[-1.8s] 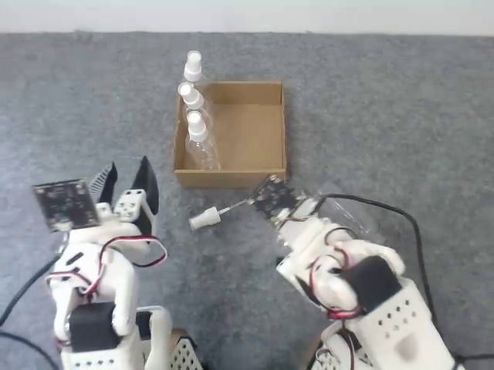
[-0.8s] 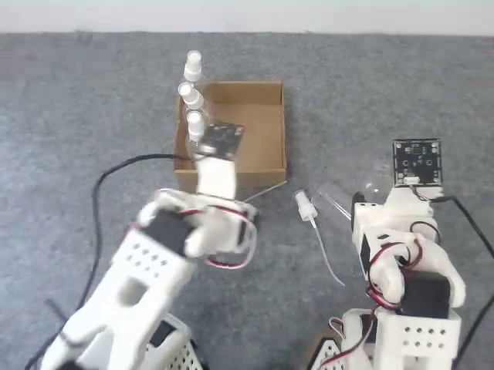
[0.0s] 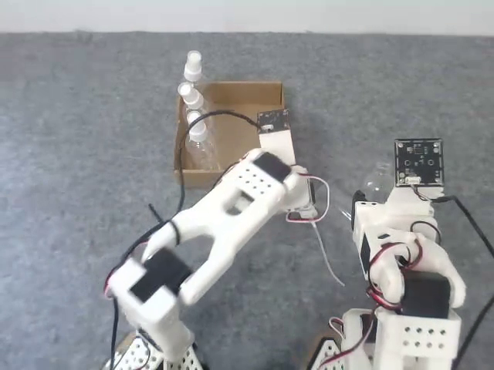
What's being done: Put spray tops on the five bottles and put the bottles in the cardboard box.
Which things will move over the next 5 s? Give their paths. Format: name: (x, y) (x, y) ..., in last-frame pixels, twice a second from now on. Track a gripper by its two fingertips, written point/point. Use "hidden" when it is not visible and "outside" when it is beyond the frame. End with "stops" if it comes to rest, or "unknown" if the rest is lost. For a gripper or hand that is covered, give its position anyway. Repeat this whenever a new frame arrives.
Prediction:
white spray top with curved tube: (314, 226) (313, 227) (299, 233) (295, 228) (291, 223) (287, 217) (281, 211) (257, 202) (234, 187) (204, 162) (168, 156)
clear plastic bottle: (375, 198) (375, 198) (375, 198) (376, 198) (377, 197) (378, 197) (350, 202) (340, 202) (329, 200) (306, 209) (298, 207)
left gripper: (284, 197)/(312, 194) (293, 203)/(315, 199) (291, 204)/(304, 203) (287, 197)/(301, 196) (283, 190)/(297, 189) (279, 183)/(294, 183) (271, 170)/(286, 167) (239, 152)/(253, 150) (212, 142)/(226, 139) (173, 129)/(188, 124) (123, 128)/(139, 119)
right gripper: (358, 191)/(394, 191) (358, 191)/(394, 191) (358, 191)/(394, 191) (359, 190)/(395, 191) (360, 189)/(396, 190) (360, 188)/(398, 190) (326, 197)/(367, 192) (316, 198)/(356, 190) (305, 200)/(344, 190) (283, 211)/(320, 193) (277, 207)/(311, 190)

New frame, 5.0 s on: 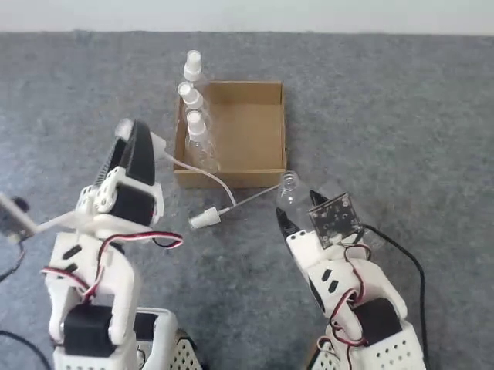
white spray top with curved tube: (168, 156) (159, 159) (160, 163) (162, 163) (176, 162) (183, 162) (179, 163) (175, 164) (190, 168) (212, 179) (227, 187)
clear plastic bottle: (298, 207) (281, 220) (274, 224) (269, 227) stops
left gripper: (123, 128)/(139, 119) (113, 139)/(128, 129) (115, 143)/(130, 134) (118, 145)/(134, 135) (134, 143)/(149, 133) (142, 143)/(157, 133) (138, 144)/(153, 134) (134, 145)/(149, 135) (149, 146)/(167, 138) (179, 154)/(198, 147) (199, 161)/(218, 157)
right gripper: (277, 207)/(311, 190) (260, 224)/(289, 201) (252, 229)/(281, 205) (248, 233)/(275, 207) stops

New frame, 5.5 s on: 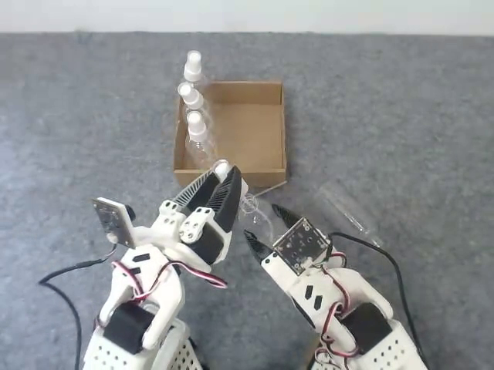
white spray top with curved tube: (240, 193) (248, 200) (253, 206) (252, 209) (251, 207) (251, 207) (251, 207) (244, 210) (240, 216) (242, 218) (249, 227)
clear plastic bottle: (267, 225) (269, 226) (270, 228) (268, 229) (266, 228) (266, 228) (266, 228) (258, 232) (252, 235) stops
left gripper: (215, 168)/(235, 166) (227, 178)/(247, 176) (236, 184)/(256, 184) (236, 189)/(261, 194) (231, 200)/(275, 213) (201, 185)/(247, 187) (170, 173)/(214, 165) (167, 165)/(209, 155) (182, 168)/(226, 163) (195, 170)/(230, 170) (210, 174)/(245, 178)
right gripper: (244, 230)/(272, 203) (246, 231)/(273, 204) (249, 233)/(275, 205) (248, 233)/(273, 206) (245, 230)/(272, 204) (245, 230)/(272, 204) (245, 230)/(272, 204) (237, 233)/(265, 206) (232, 239)/(258, 210) stops

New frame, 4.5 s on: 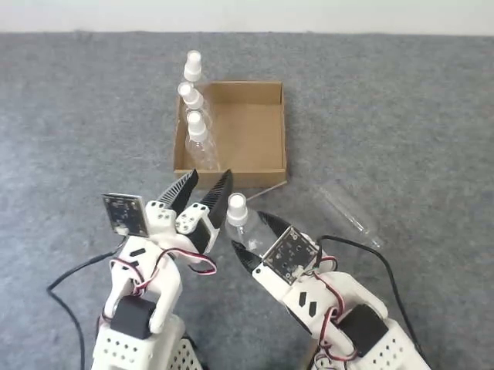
white spray top with curved tube: (242, 218) (249, 227) (250, 220) (258, 214) (265, 208) (269, 205) (272, 201) (274, 188) (268, 160) (250, 129) (251, 110)
clear plastic bottle: (252, 237) (253, 239) (254, 230) (262, 225) (269, 220) (273, 217) (277, 213) (275, 192) (269, 165) (254, 143) (255, 127)
left gripper: (195, 170)/(230, 170) (210, 174)/(245, 178) (196, 170)/(230, 171) (184, 164)/(219, 163) (171, 162)/(204, 159) (150, 178)/(173, 176) (129, 195)/(141, 194) (121, 201)/(129, 201) stops
right gripper: (232, 240)/(258, 211) (233, 242)/(261, 212) (235, 234)/(263, 205) (242, 229)/(271, 202) (249, 224)/(279, 198) (252, 220)/(283, 195) (256, 216)/(287, 192) (257, 202)/(291, 175) (250, 176)/(287, 146) (236, 151)/(269, 124) (238, 132)/(270, 111)

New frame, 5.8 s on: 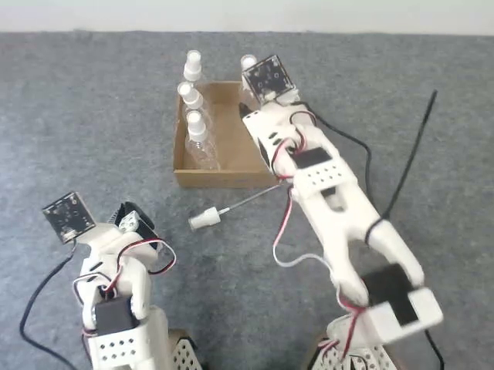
white spray top with curved tube: (252, 79) (252, 76) (267, 73) (270, 71) (273, 70) (271, 72) stops
clear plastic bottle: (255, 101) (256, 96) (267, 95) (269, 95) (271, 95) (269, 97) stops
right gripper: (240, 103)/(272, 90) (242, 97)/(272, 86) (252, 92)/(283, 83) (254, 92)/(295, 81) (256, 92)/(306, 79) (255, 96)/(307, 82) (252, 102)/(305, 87) (251, 114)/(305, 95) (260, 127)/(318, 106) (281, 148)/(337, 128) (308, 174)/(362, 159)

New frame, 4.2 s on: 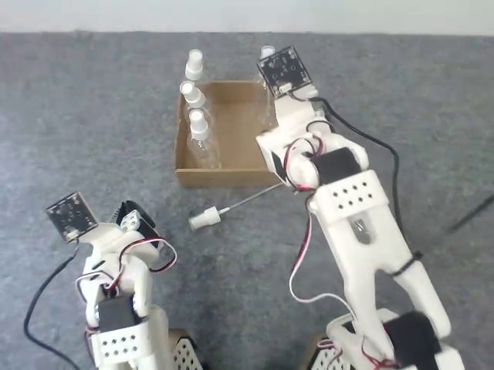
clear plastic bottle: (347, 214) hidden hidden hidden (347, 214) (347, 214) (346, 217) (340, 222) (337, 215) (340, 211) (342, 209)
right gripper: (264, 132)/(323, 110) (292, 158)/(347, 141) (320, 185)/(372, 171) (317, 197)/(370, 181) (320, 220)/(366, 192) (328, 224)/(370, 197) (325, 218)/(372, 204) (326, 218)/(360, 217) (327, 200)/(354, 220) (329, 196)/(356, 216) (330, 193)/(357, 214)

